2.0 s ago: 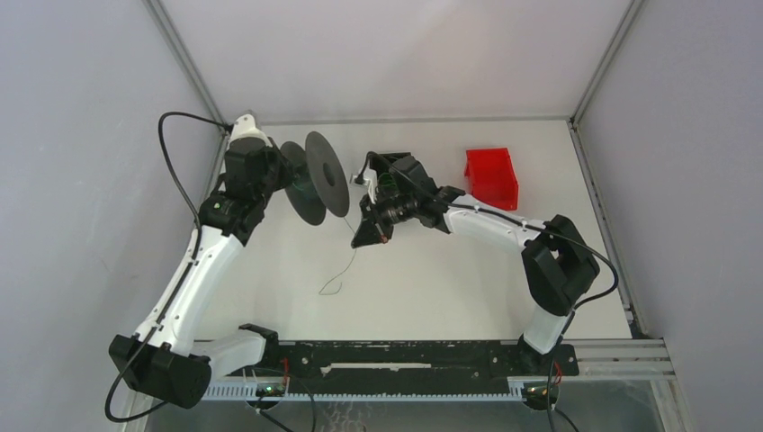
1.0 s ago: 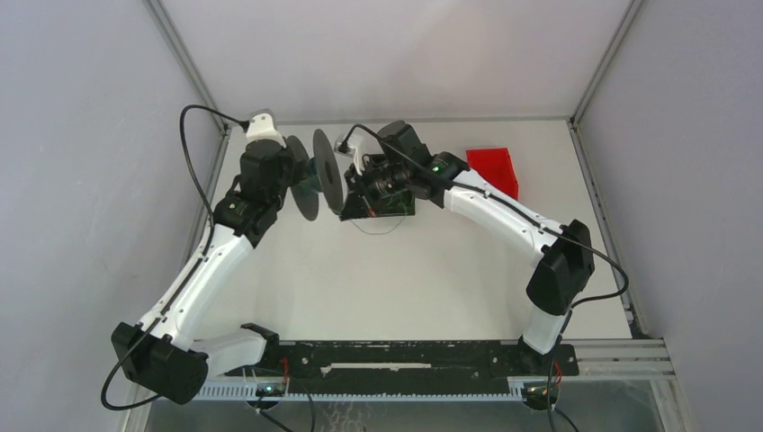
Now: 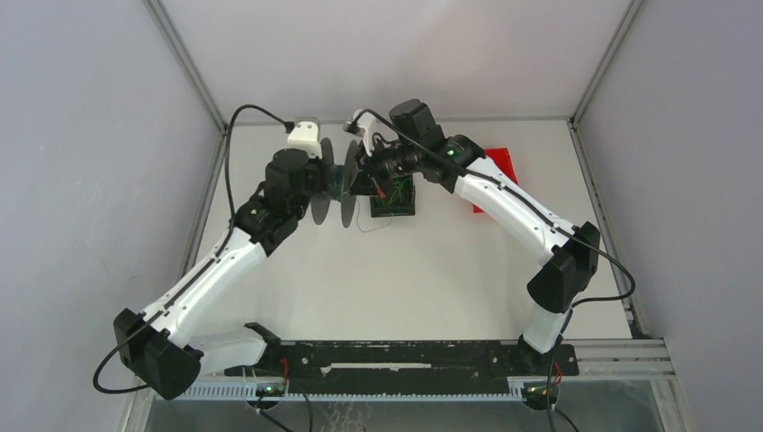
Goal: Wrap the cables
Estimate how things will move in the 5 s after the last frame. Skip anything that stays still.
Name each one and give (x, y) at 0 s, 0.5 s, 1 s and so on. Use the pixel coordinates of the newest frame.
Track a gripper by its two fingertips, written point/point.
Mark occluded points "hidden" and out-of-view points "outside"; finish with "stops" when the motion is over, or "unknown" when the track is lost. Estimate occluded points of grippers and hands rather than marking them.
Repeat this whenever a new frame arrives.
dark grey spool: (335, 183) (340, 195) (348, 200) (344, 193) (341, 175) (339, 170) (337, 169) (337, 166) (321, 161) (325, 175) (333, 179)
thin green cable: (352, 193) (367, 195) (345, 216) (359, 189) (354, 185) (351, 192) (349, 195) (346, 195) (338, 201) (332, 204) (340, 204)
robot's left gripper: (321, 161)/(321, 161) (336, 172)/(336, 172) (342, 175)/(342, 175) (330, 176)/(330, 176) (323, 147)/(323, 147) (317, 143)/(317, 143) (318, 143)/(318, 143) (317, 142)/(317, 142) (291, 137)/(291, 137) (307, 157)/(307, 157) (317, 159)/(317, 159)
robot's right gripper: (350, 191)/(350, 191) (360, 175)/(360, 175) (376, 158)/(376, 158) (394, 173)/(403, 164) (391, 183)/(400, 174) (388, 214)/(393, 204) (374, 223)/(379, 208) (368, 222)/(370, 216) (353, 241)/(353, 241) (330, 232)/(330, 232) (339, 213)/(339, 213)

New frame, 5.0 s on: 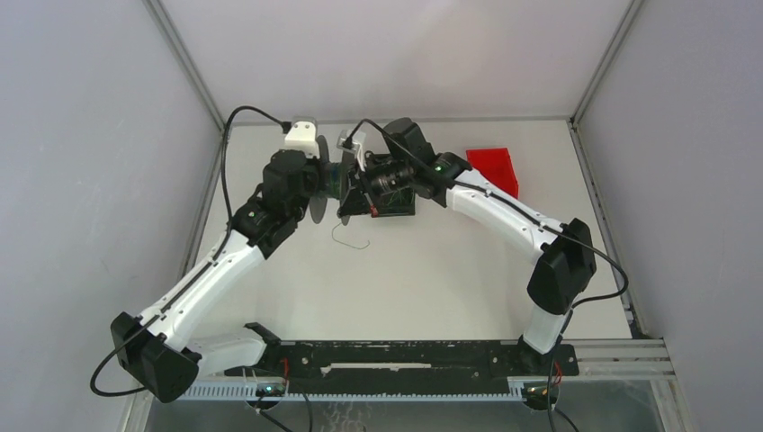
dark grey spool: (333, 179) (335, 180) (338, 178) (339, 178) (340, 181) (341, 185) (347, 186) (353, 189) (354, 191) (352, 197) (348, 201)
thin green cable: (340, 204) (343, 202) (347, 198) (349, 195) (351, 189) (354, 183) (359, 183) (365, 182) (368, 183) (365, 190) (363, 194)
robot's left gripper: (316, 159)/(316, 159) (319, 159)/(319, 159) (320, 158)/(320, 158) (322, 156)/(322, 156) (323, 158)/(323, 158) (325, 163)/(325, 163) (332, 163)/(332, 163) (339, 166)/(339, 166) (340, 167)/(340, 167) (339, 174)/(339, 174) (336, 178)/(336, 178)
robot's right gripper: (338, 215)/(338, 215) (344, 206)/(344, 206) (346, 202)/(346, 202) (353, 200)/(353, 200) (357, 193)/(357, 193) (368, 160)/(368, 160) (372, 151)/(372, 151) (382, 147)/(382, 147) (395, 143)/(395, 143) (401, 161)/(401, 161) (394, 175)/(394, 175)

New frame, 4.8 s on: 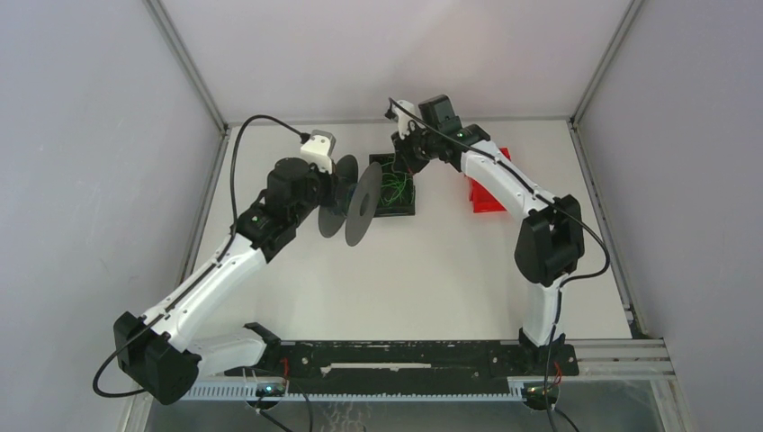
thin green cable: (364, 193) (362, 195) (359, 196) (354, 192) (352, 181) (353, 181) (355, 186) (358, 190) stops
robot's left gripper: (338, 177)/(338, 177) (333, 178)/(333, 178) (329, 179)/(329, 179) (322, 177)/(322, 177) (320, 176)/(320, 176) (319, 175)/(319, 175) (324, 177)/(324, 177) (328, 178)/(328, 178) (329, 179)/(329, 179) (332, 178)/(332, 178) (334, 174)/(334, 174)
robot's right gripper: (397, 167)/(397, 167) (393, 181)/(393, 181) (388, 192)/(388, 192) (384, 201)/(384, 201) (383, 207)/(387, 205) (410, 195)/(421, 184) (394, 181)/(406, 161) (385, 167)/(395, 149) (391, 161)/(393, 157) (397, 156)/(397, 156) (401, 174)/(401, 174)

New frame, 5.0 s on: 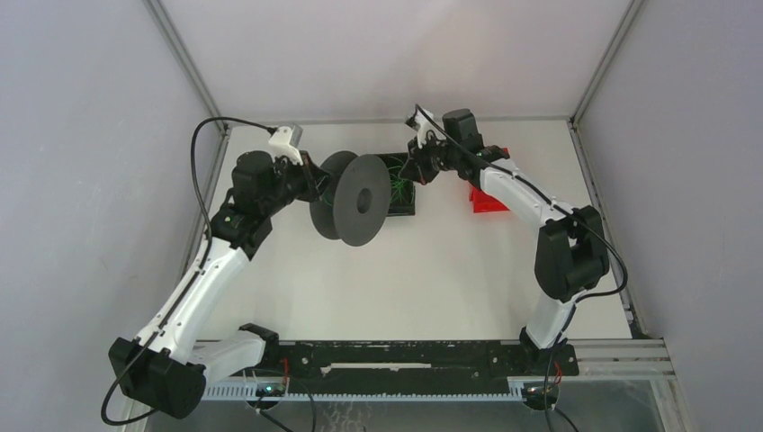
dark grey spool: (351, 198) (352, 193) (354, 189) (353, 187) (351, 183) (349, 177) (347, 170) (348, 169) (347, 169) (343, 172) (347, 187)
thin green cable: (362, 191) (362, 188) (360, 187) (359, 186) (358, 184) (357, 179) (354, 175) (354, 174) (354, 174) (353, 175) (357, 181)
robot's left gripper: (334, 174)/(334, 174) (333, 169)/(333, 169) (335, 166)/(335, 166) (332, 163)/(332, 163) (331, 160)/(331, 160) (327, 155)/(327, 155) (323, 152)/(323, 152) (323, 153)/(323, 153) (321, 152)/(321, 152) (317, 154)/(317, 154) (323, 166)/(323, 166)
robot's right gripper: (401, 174)/(401, 174) (388, 200)/(388, 200) (377, 212)/(377, 212) (371, 216)/(371, 216) (369, 217)/(369, 217) (365, 211)/(365, 211) (359, 208)/(359, 209) (358, 209)/(359, 210) (361, 209)/(362, 212) (394, 206)/(397, 207) (409, 169)/(419, 156)

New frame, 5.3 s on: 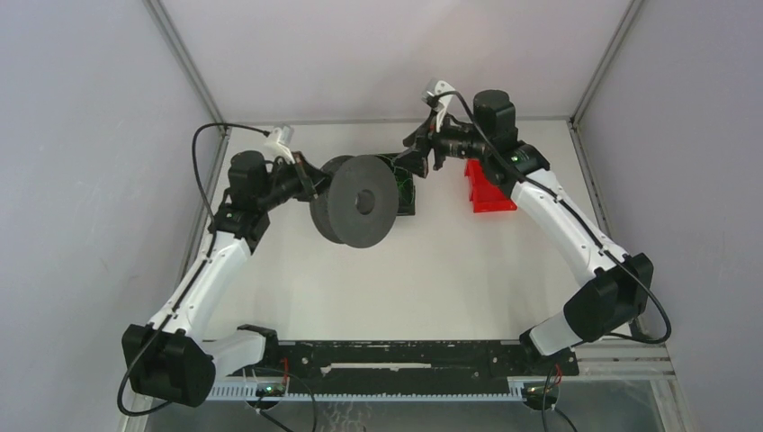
robot's left gripper: (337, 177)/(337, 177) (347, 185)/(347, 185) (347, 185)/(347, 185) (346, 181)/(346, 181) (348, 181)/(348, 181) (349, 180)/(349, 180) (348, 173)/(348, 173) (345, 171)/(345, 171) (344, 165)/(344, 165) stops
robot's right gripper: (393, 160)/(403, 143) (399, 173)/(405, 164) (406, 171)/(406, 171) (422, 172)/(425, 169) (405, 181)/(412, 166) (408, 167)/(408, 167) (414, 172)/(414, 172) (413, 182)/(413, 182) (410, 191)/(410, 191) (407, 194)/(407, 194) (400, 196)/(400, 196)

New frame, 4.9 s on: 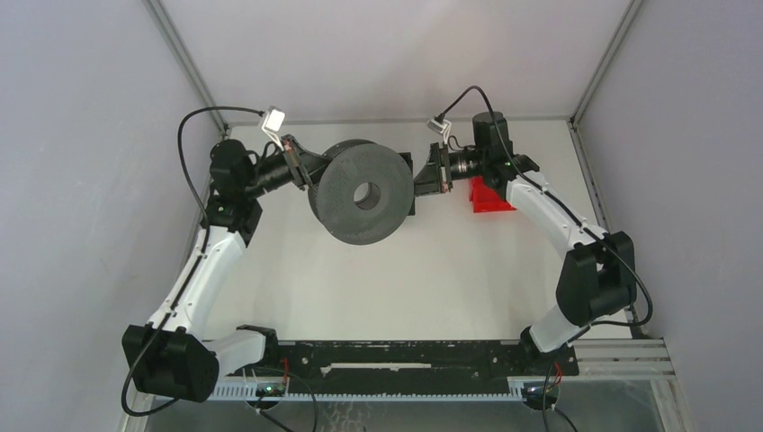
robot's right gripper: (403, 195)/(403, 195) (395, 193)/(395, 193) (391, 190)/(391, 190) (385, 189)/(385, 189) (385, 190)/(385, 190) (390, 189)/(391, 189) (400, 184)/(403, 186) (403, 184)/(407, 187) (406, 193)/(409, 194) (405, 197)/(405, 197) (402, 201)/(402, 201)

